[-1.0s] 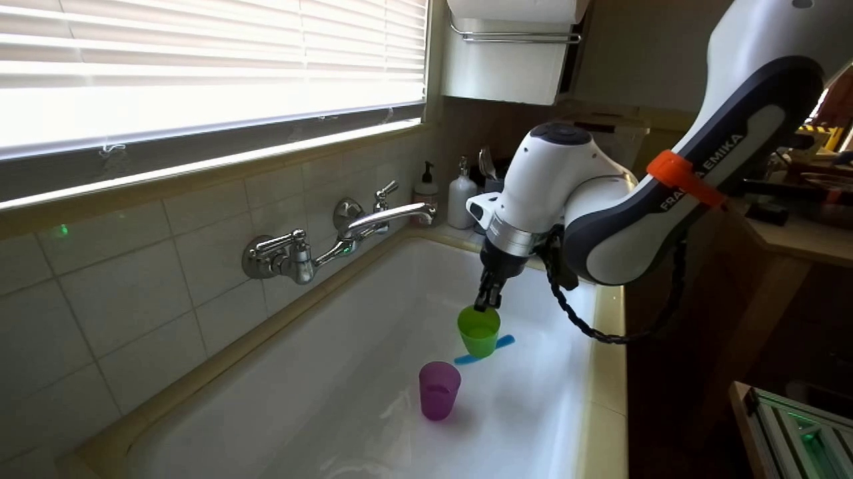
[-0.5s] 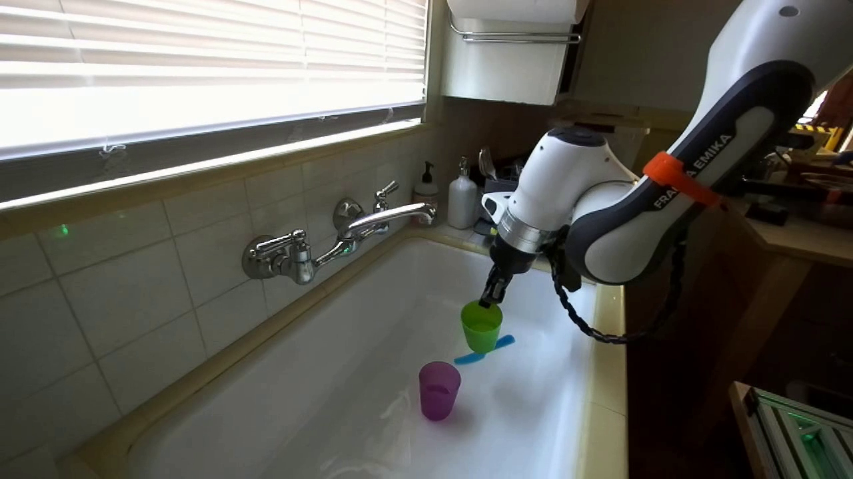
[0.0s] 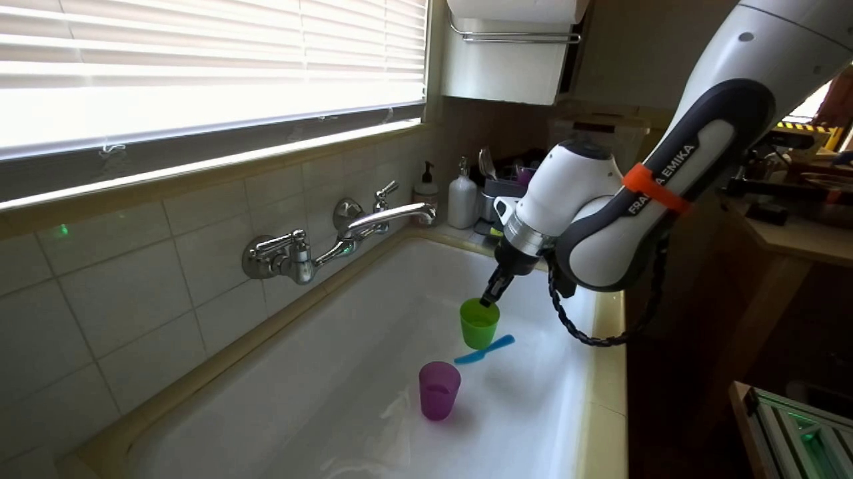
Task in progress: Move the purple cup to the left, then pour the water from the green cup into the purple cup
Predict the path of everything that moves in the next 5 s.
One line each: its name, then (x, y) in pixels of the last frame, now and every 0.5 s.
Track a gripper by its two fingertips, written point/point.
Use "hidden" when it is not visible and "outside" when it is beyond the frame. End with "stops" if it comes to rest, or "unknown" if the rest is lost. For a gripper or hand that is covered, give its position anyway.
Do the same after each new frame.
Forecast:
green plastic cup: (478, 323) (472, 330) (468, 333) (463, 336) (460, 339) stops
gripper: (484, 303)/(484, 304) (479, 311)/(478, 312) (475, 314)/(474, 315) (470, 319)/(469, 320) (469, 323)/(468, 324) (469, 318)/(462, 324) (473, 309)/(455, 325) (476, 303)/(457, 321) (487, 297)/(468, 316) (500, 297)/(481, 319) (508, 295)/(489, 317)

